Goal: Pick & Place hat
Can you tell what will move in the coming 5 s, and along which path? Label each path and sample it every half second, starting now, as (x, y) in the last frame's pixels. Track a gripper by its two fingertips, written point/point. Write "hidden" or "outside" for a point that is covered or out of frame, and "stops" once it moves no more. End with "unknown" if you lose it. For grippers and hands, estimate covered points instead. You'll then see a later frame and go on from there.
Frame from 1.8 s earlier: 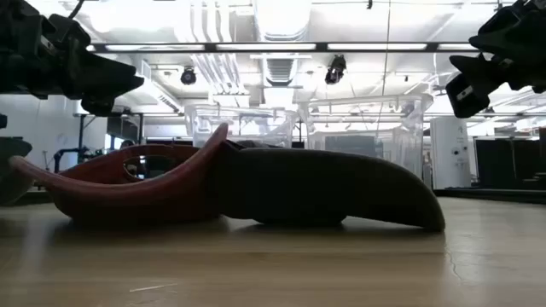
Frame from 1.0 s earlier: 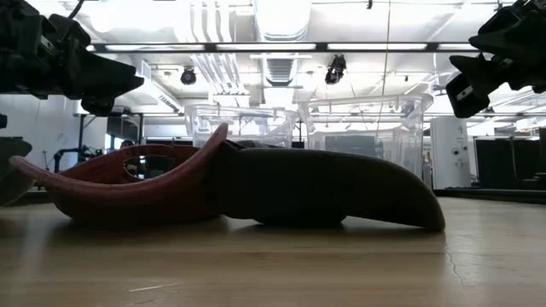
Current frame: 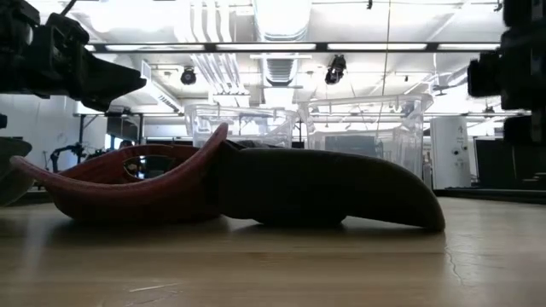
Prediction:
clear plastic bin: (241, 153) (223, 155) (212, 156) stops
clear plastic bin: (365, 152) (347, 151) (336, 151) (336, 151) (335, 152) (356, 155) (361, 155) stops
robot's left gripper: (143, 85)/(138, 79) (143, 84)/(139, 77) (143, 84)/(139, 76) (143, 84)/(139, 75) (143, 84)/(139, 75) (143, 84)/(139, 75) (145, 71)/(142, 54) (143, 97)/(144, 79) (162, 139)/(171, 128) (156, 127)/(165, 117) (149, 119)/(157, 107)
robot's right gripper: (502, 51)/(502, 74) (438, 142)/(445, 158) (408, 166)/(421, 183) (374, 48)/(384, 67) (321, 106)/(335, 112) (365, 105)/(380, 106) (337, 83)/(350, 93) (346, 93)/(359, 102) (355, 96)/(368, 105) (388, 146)/(400, 158) (370, 183)/(379, 196)

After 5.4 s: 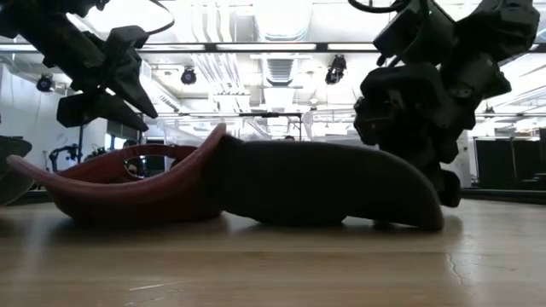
dark gray cap: (321, 182) (316, 125) (367, 68) (360, 130) (363, 171) stops
red cap: (122, 179) (114, 173) (118, 181) (118, 181) (118, 181) (122, 175) (142, 148) (162, 121) (237, 55) (229, 111) (224, 144)
robot's left gripper: (150, 120)/(158, 108) (156, 110)/(163, 98) (148, 101)/(152, 91) (60, 132)/(60, 123) (49, 147)/(48, 134) (64, 165)/(64, 153) (67, 167)/(66, 156) (86, 128)/(86, 112) outside (124, 18)/(128, 9) (92, 63)/(95, 57)
robot's right gripper: (367, 209)/(372, 217) (364, 97)/(364, 97) (400, 65)/(400, 65) (360, 101)/(368, 102) (316, 43)/(332, 64) (235, 84)/(262, 117) (169, 137)/(204, 168) (225, 147)/(225, 147) (277, 49)/(277, 49) (248, 98)/(248, 98) (249, 124)/(260, 126)

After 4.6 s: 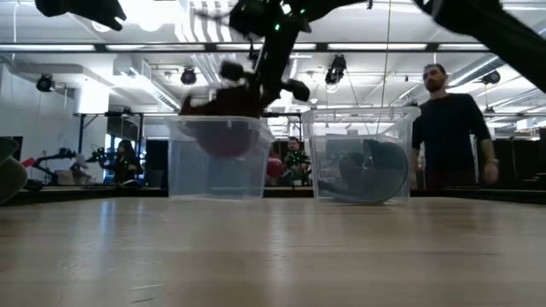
red cap: (224, 122) (224, 149) stops
olive green cap: (4, 172) (4, 172) (4, 172) (4, 172) (2, 178) (2, 182) hidden hidden (207, 109) (267, 110) (327, 111)
clear plastic bin: (361, 155) (361, 155) (361, 155) (361, 155) (361, 155) (361, 155) (361, 155) (361, 155) (360, 155) (355, 155) (349, 155)
robot's left gripper: (121, 23)/(126, 14) (75, 79)/(76, 74) outside (23, 117)/outside (19, 163)/outside (35, 162)/outside outside outside (204, 18)/(204, 18) (273, 28)/(273, 28) (315, 76)/(316, 76)
robot's right gripper: (251, 114)/(251, 114) (246, 117)/(260, 120) (229, 42)/(241, 55) (243, 55)/(249, 68) (244, 36)/(251, 53) (244, 34)/(252, 52) (260, 46)/(266, 66) (276, 66)/(281, 84) (323, 3)/(333, 14) outside outside

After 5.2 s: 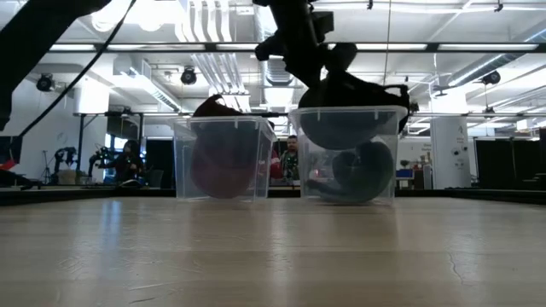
olive green cap: (352, 111) (354, 114) (351, 134) stops
robot's left gripper: (312, 76)/(313, 76) (316, 82)/(319, 81) (293, 43)/(309, 37) (226, 30)/(240, 25) (189, 66)/(203, 61) (213, 3)/outside (173, 11)/outside (142, 53)/(131, 35) (128, 71)/(117, 54) (130, 78)/(120, 61) (130, 79)/(120, 62)
robot's right gripper: outside (383, 7)/(393, 15) (384, 49)/(393, 55) (342, 93)/(355, 99) (318, 105)/(332, 112) outside outside outside/(397, 26) (404, 17)/(398, 41) (411, 49)/(404, 71) (411, 50)/(404, 71)

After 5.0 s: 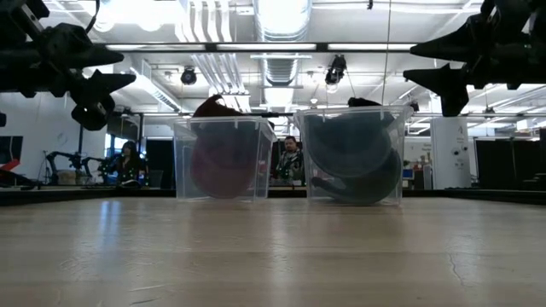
robot's right gripper: (411, 50)/(404, 71) (432, 31)/(414, 50) (481, 19)/(449, 35) (484, 43)/(451, 57) stops

